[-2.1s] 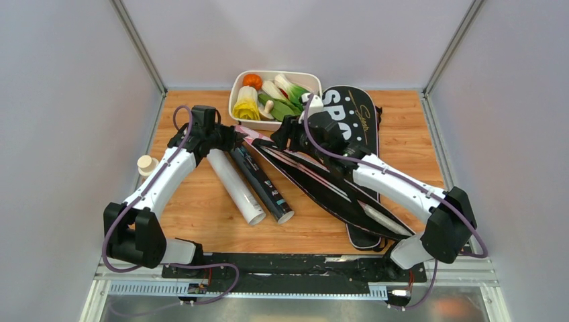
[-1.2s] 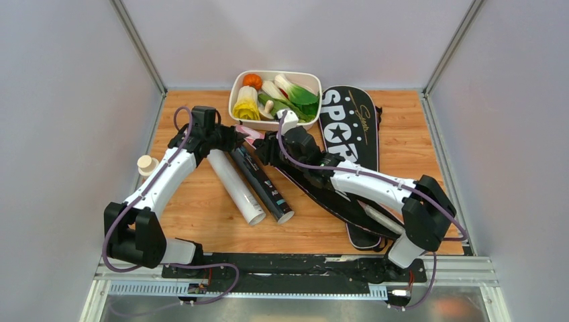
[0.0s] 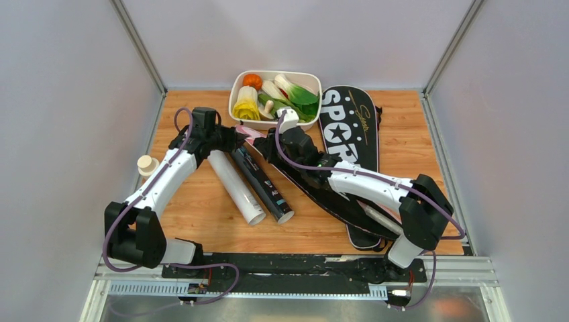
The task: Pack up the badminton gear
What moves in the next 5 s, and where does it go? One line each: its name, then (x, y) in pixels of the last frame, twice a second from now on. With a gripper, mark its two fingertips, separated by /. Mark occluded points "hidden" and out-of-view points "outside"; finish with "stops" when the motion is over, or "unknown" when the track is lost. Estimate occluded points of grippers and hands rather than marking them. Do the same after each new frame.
robot's right gripper: (260, 145)/(261, 145) (269, 146)/(269, 146) (283, 159)/(283, 159) (280, 163)/(281, 162) (280, 162)/(284, 161) (280, 158)/(290, 160) (282, 158)/(290, 160) (289, 156)/(289, 156) (285, 155)/(288, 155) (284, 154)/(290, 155) (289, 156)/(293, 157)

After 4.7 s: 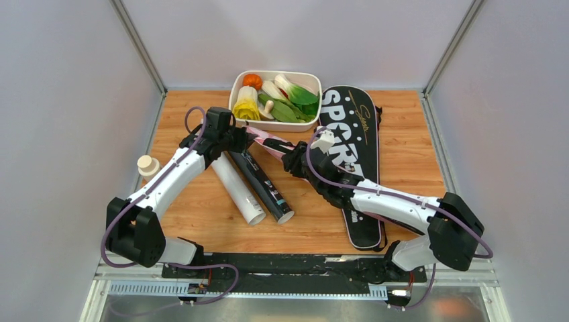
pink racket bag: (332, 177) (332, 177) (332, 174) (331, 172) (329, 170) (327, 169) (327, 169) (328, 170) (327, 170) (325, 168) (324, 166)
robot's left gripper: (256, 137)/(256, 137) (257, 136)/(257, 136) (259, 132)/(259, 132) (260, 128)/(260, 128) (258, 124)/(258, 124) (256, 123)/(256, 123) (256, 125)/(256, 125) (256, 126)/(256, 126) (253, 130)/(253, 130) stops
robot's right gripper: (285, 156)/(292, 158) (292, 155)/(292, 155) (307, 161)/(307, 161) (340, 168)/(340, 168) (363, 171)/(363, 172) (348, 170)/(358, 171) (346, 170)/(360, 168) (351, 172)/(357, 171) (366, 160)/(367, 160) (373, 136)/(374, 136) (369, 130)/(370, 129)

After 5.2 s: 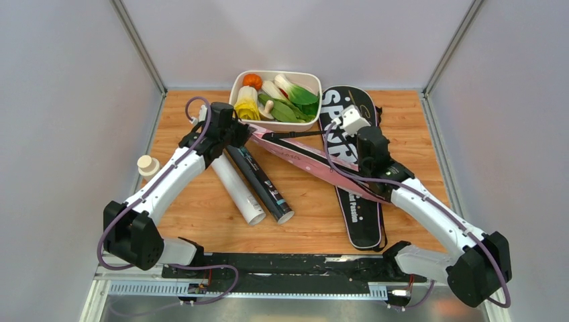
robot's right gripper: (374, 129)/(376, 128) (390, 128)/(398, 125) (410, 143)/(432, 136) (409, 137)/(433, 132) (351, 161)/(365, 165) (327, 186)/(336, 193) (323, 172)/(333, 181) (326, 165)/(334, 172) (328, 166)/(333, 170) (331, 166)/(331, 166) (357, 173)/(357, 173)

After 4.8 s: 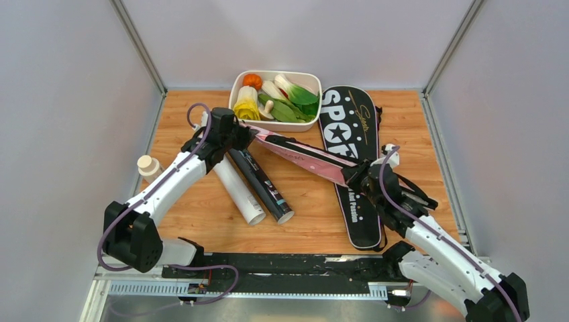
pink racket bag: (330, 165) (325, 157) (321, 153) (314, 150) (313, 149) (314, 147) (330, 140) (360, 128) (377, 129) (372, 154) (371, 163)
robot's left gripper: (255, 131)/(255, 131) (252, 118)/(252, 118) (244, 116)/(244, 116) (230, 110)/(230, 110) (235, 111)/(235, 111) (242, 113)/(242, 113) (253, 112)/(253, 112) (255, 87)/(265, 81) (255, 109)/(266, 111) (249, 140)/(262, 144) (245, 137)/(259, 141)
robot's right gripper: (343, 170)/(343, 170) (385, 180)/(385, 180) (424, 189)/(424, 189) (439, 189)/(439, 189) (403, 139)/(421, 148) (346, 143)/(367, 131) (311, 163)/(328, 146) (355, 110)/(356, 110) (375, 110)/(375, 110) (377, 134)/(390, 143) (365, 115)/(387, 122)

